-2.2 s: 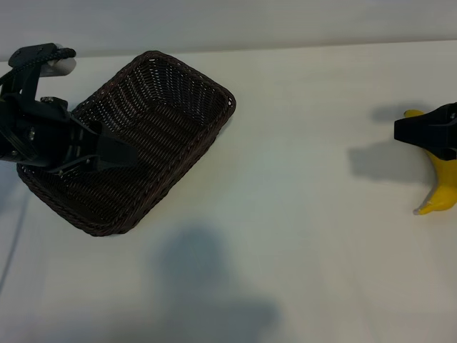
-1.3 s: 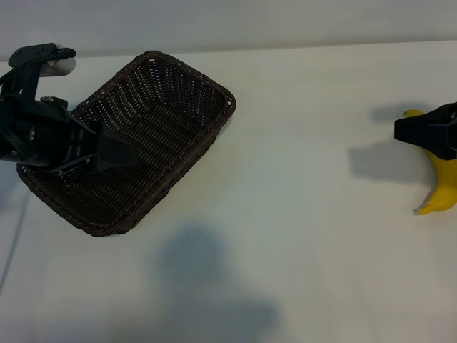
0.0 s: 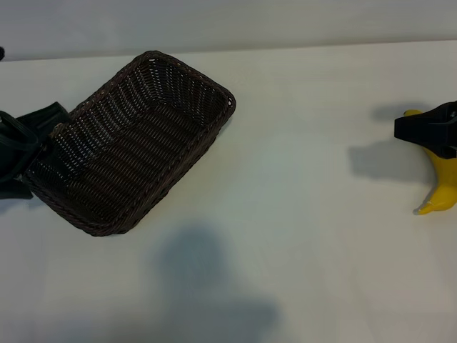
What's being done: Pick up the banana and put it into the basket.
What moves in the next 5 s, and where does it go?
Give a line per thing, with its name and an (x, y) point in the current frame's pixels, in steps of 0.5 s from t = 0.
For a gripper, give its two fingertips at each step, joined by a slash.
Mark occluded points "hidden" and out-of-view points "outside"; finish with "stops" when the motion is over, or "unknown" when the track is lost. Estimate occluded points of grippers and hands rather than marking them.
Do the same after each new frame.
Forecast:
dark brown wicker basket: (128, 143) (128, 142) (128, 142) (128, 142) (129, 141) (133, 138) (140, 134) (156, 117) (172, 95) (206, 111) (227, 132)
robot's left gripper: (27, 192)/(61, 168) (45, 211)/(77, 187) (49, 209)/(79, 183) (56, 213)/(84, 187) (63, 218)/(88, 193) (72, 210)/(83, 200) (73, 207)/(83, 197) (76, 159)/(85, 153) (79, 116)/(88, 114) (129, 120)/(137, 118) (151, 137)/(159, 136)

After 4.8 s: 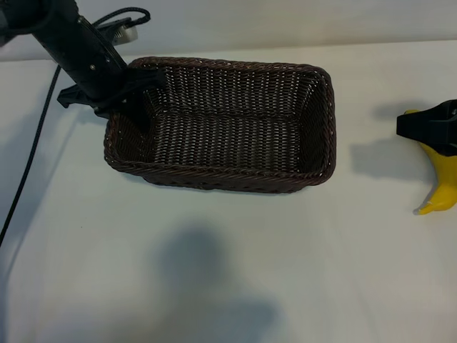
dark brown wicker basket: (222, 125) (232, 139) (237, 140) (241, 140) (246, 141) stops
robot's left gripper: (143, 129)/(151, 128) (157, 144)/(164, 143) (170, 148)/(177, 147) (169, 148)/(178, 147) (155, 137)/(183, 131) (112, 122)/(142, 122) (30, 89)/(65, 89) outside/(17, 71) outside outside outside

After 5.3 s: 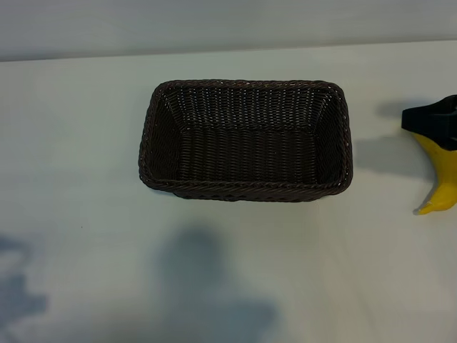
yellow banana: (441, 161) (441, 161) (441, 161) (441, 161) (441, 161) (441, 161) (441, 159) (437, 159) (434, 160) (434, 147) (435, 124)
robot's right gripper: (375, 142)/(399, 137) (376, 140)/(400, 136) (367, 121)/(390, 119) (380, 137)/(406, 136) (417, 143)/(449, 138) (408, 163)/(438, 157) (402, 167)/(431, 162) (400, 176)/(427, 170) (398, 172)/(426, 167) (396, 179)/(424, 174) (405, 159)/(430, 154)

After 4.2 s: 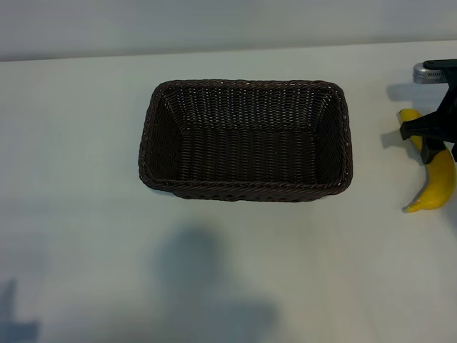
yellow banana: (434, 160) (434, 138) (435, 115) (415, 98) (319, 104) (261, 107) (253, 116) (247, 131) (247, 136) (246, 141) (246, 141)
robot's right gripper: (398, 172)/(426, 167) (399, 180)/(422, 175) (414, 131)/(440, 126) (369, 122)/(394, 115) (270, 134)/(287, 115) (220, 142)/(223, 115) (215, 153)/(217, 128) (215, 165)/(216, 141) (219, 177)/(221, 146) (212, 160)/(219, 128) (224, 116)/(244, 88)

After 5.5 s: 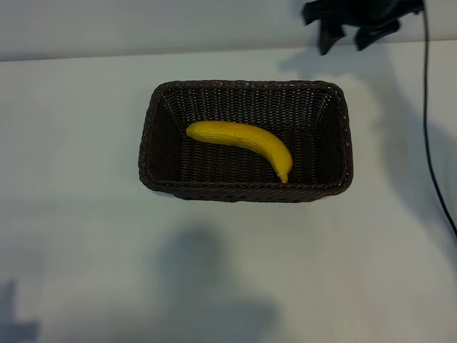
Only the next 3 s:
robot's right gripper: (284, 71)/(316, 65) (384, 43)/(419, 40) (424, 58)/outside outside outside outside outside

